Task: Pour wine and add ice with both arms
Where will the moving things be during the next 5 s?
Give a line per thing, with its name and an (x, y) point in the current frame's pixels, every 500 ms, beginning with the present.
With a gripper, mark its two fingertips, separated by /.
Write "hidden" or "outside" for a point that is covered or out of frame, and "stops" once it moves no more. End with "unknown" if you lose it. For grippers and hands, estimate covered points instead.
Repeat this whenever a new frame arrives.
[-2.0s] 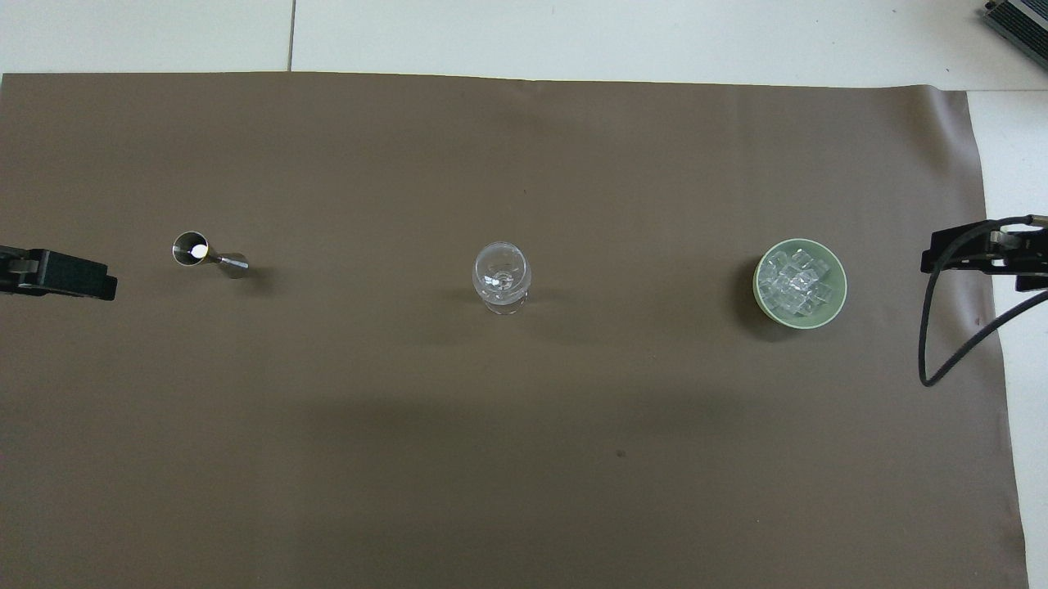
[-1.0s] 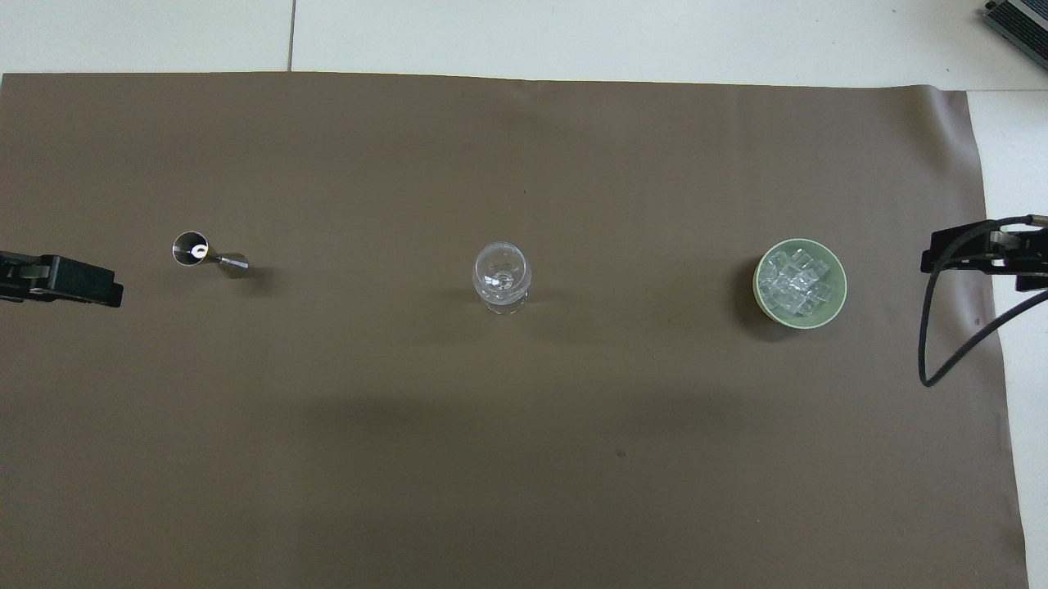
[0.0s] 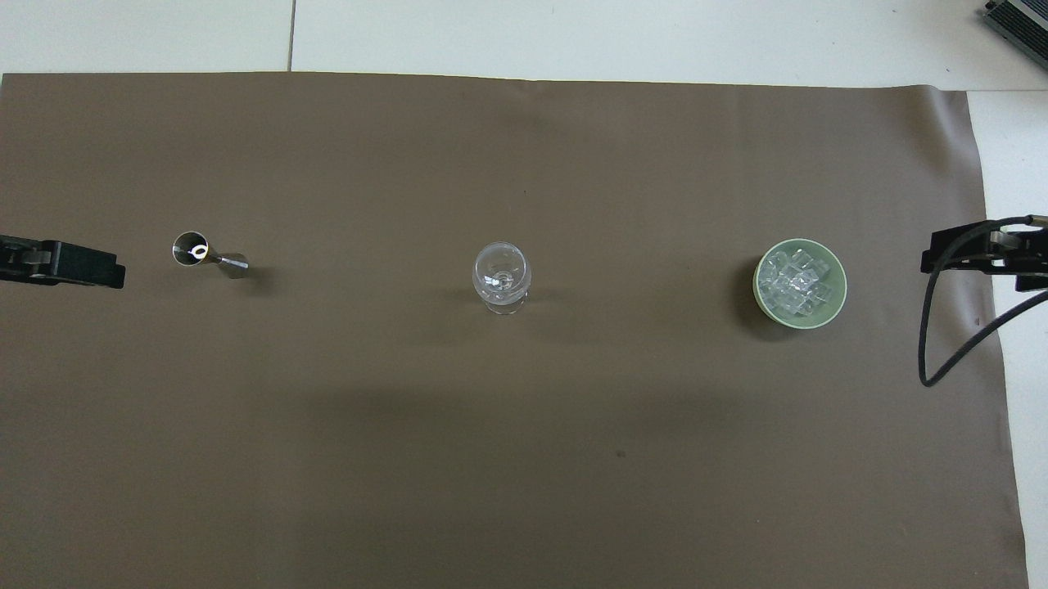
robot's left gripper: (113, 276)/(22, 271) (101, 268)/(7, 264) (85, 254)/outside (113, 215)/(25, 212) (148, 179)/(69, 176) (170, 169)/(97, 167) (159, 155)/(94, 168) (150, 145)/(98, 180) (146, 150)/(110, 202) (157, 175)/(137, 235) (172, 209)/(161, 268)

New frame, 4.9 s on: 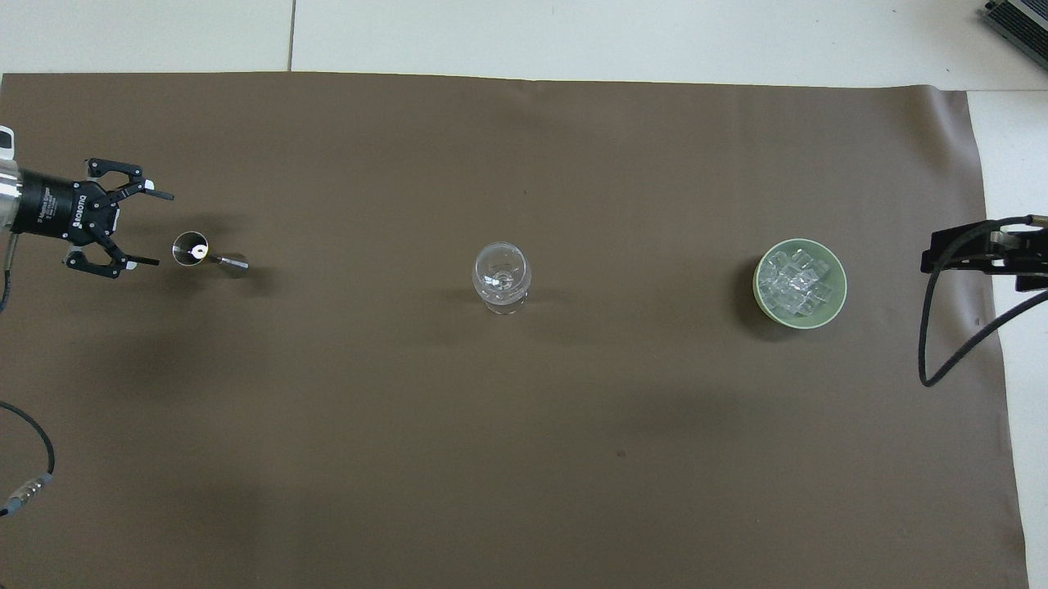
robot's left gripper: (169, 201)/(156, 260) (180, 229)/(177, 287) (192, 246)/(199, 301) (186, 248)/(198, 302) (190, 237)/(205, 292) (196, 242)/(213, 296) (208, 242)/(225, 293) (211, 244)/(227, 291) (216, 247)/(229, 281) (218, 250)/(224, 264) (215, 249)/(221, 261)

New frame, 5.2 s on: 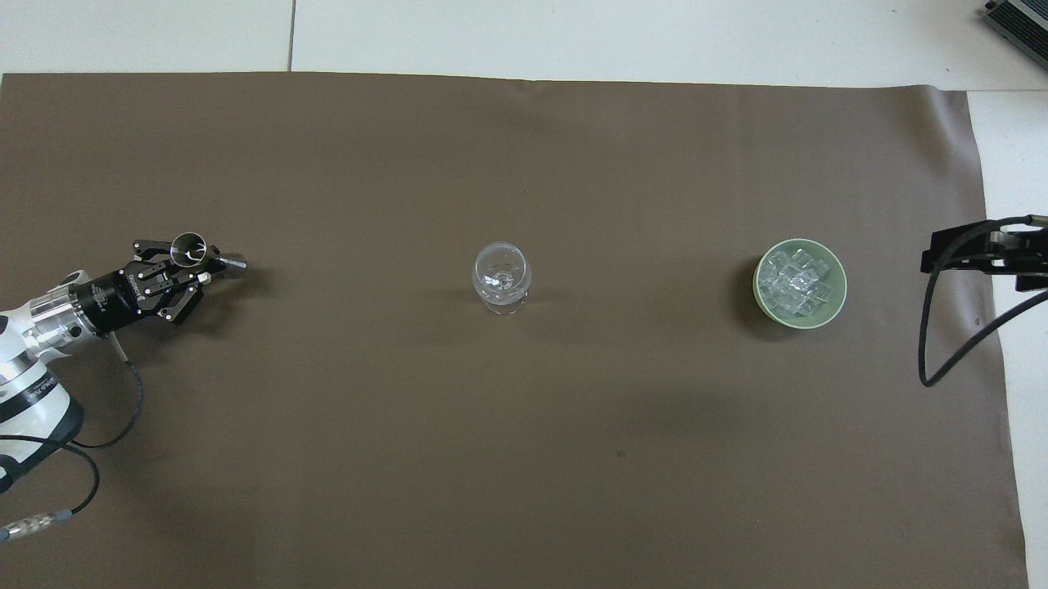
steel jigger: (205, 255) (201, 238) (210, 221) (226, 203) (270, 182) (314, 176) (364, 178) (401, 185) (430, 197) (452, 209) (456, 214)
robot's left gripper: (214, 248)/(219, 259) (212, 232)/(217, 244) (229, 209)/(234, 222) (254, 195)/(259, 209) (286, 177)/(291, 192) (330, 174)/(336, 189) (369, 177)/(375, 193) (404, 187)/(409, 203) (426, 193)/(431, 210) (441, 199)/(445, 215) (447, 201)/(450, 217)

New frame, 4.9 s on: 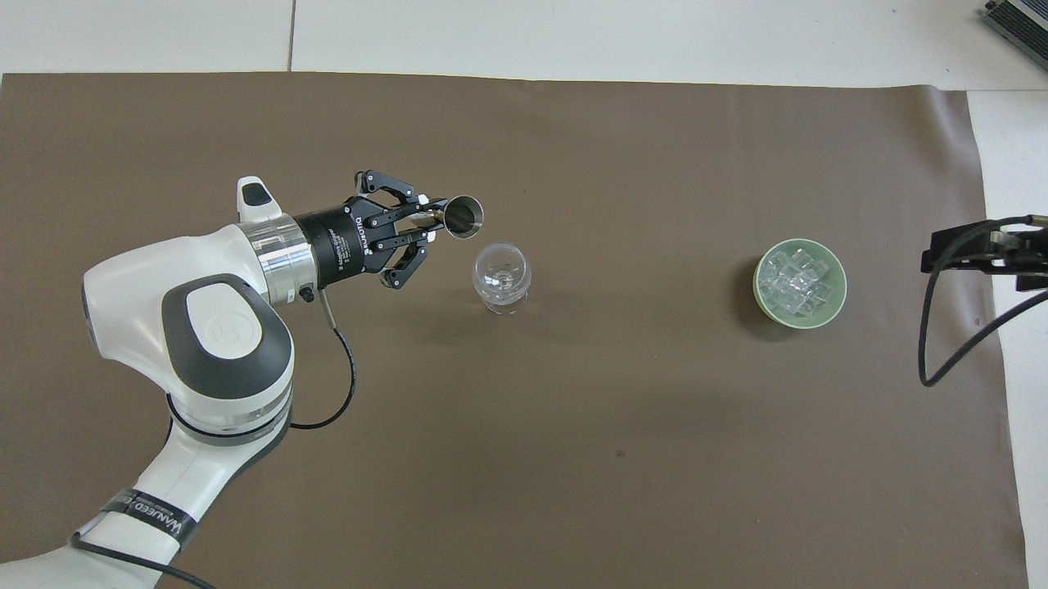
robot's left gripper: (445, 201)/(448, 217) (442, 194)/(444, 210) (443, 194)/(444, 209) (446, 194)/(446, 208) (445, 194)/(443, 207) (447, 194)/(443, 206) (456, 198)/(451, 209) (459, 201)/(453, 210) (463, 202)/(454, 210) (471, 207)/(462, 214) (476, 205)/(468, 213)

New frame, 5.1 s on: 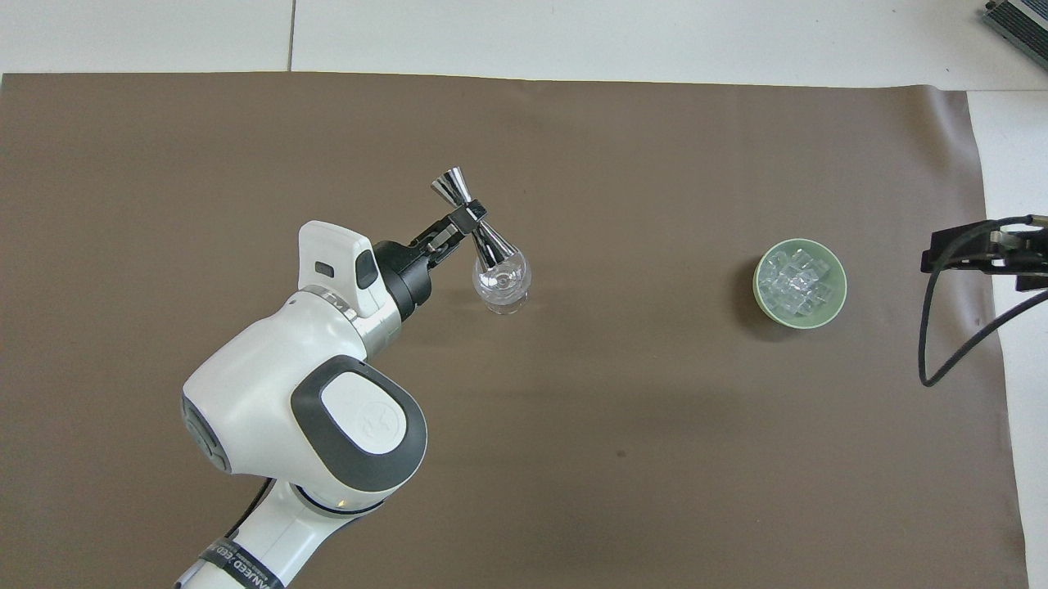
steel jigger: (475, 221) (430, 196) (409, 188) (329, 167) (265, 160) (208, 184) (182, 204) (169, 221) (178, 235) (187, 241) (192, 248)
robot's left gripper: (475, 204)/(467, 212) (431, 179)/(426, 190) (382, 158)/(383, 173) (312, 147)/(318, 163) (254, 155)/(263, 170) (211, 183)/(218, 197) (181, 203)/(188, 214) (178, 226)/(185, 234) (191, 234)/(199, 242) (196, 238)/(204, 247) (202, 248)/(210, 257)
robot's right gripper: (1018, 279)/(929, 262) (1018, 279)/(929, 262) (1018, 279)/(929, 262) (1017, 286)/(928, 269) (1011, 284)/(922, 270) (988, 291)/(903, 280) (950, 285)/(872, 285) (901, 280)/(831, 284) (861, 277)/(798, 284) (834, 270)/(775, 275) (824, 279)/(775, 282)

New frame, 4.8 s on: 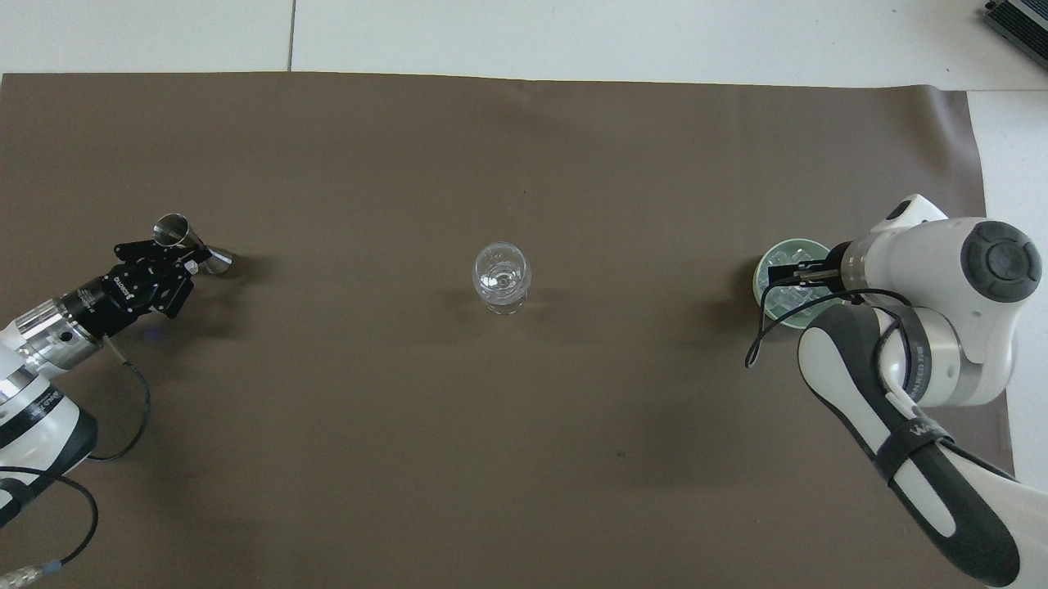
robot's left gripper: (200, 243)/(207, 253) (200, 247)/(209, 258) (178, 241)/(207, 277) (153, 252)/(183, 303) (125, 247)/(144, 306) (87, 221)/(88, 286) (68, 170)/(40, 233) (100, 144)/(34, 186) (41, 204)/outside (11, 267)/outside (55, 302)/outside
robot's right gripper: (832, 274)/(774, 278) (817, 282)/(778, 284) (806, 283)/(786, 284) (806, 283)/(787, 283) (823, 273)/(803, 273) (856, 263)/(834, 262) (815, 252)/(790, 249) (694, 250)/(670, 242) (597, 240)/(573, 228) (527, 246)/(505, 234) (505, 254)/(484, 243)

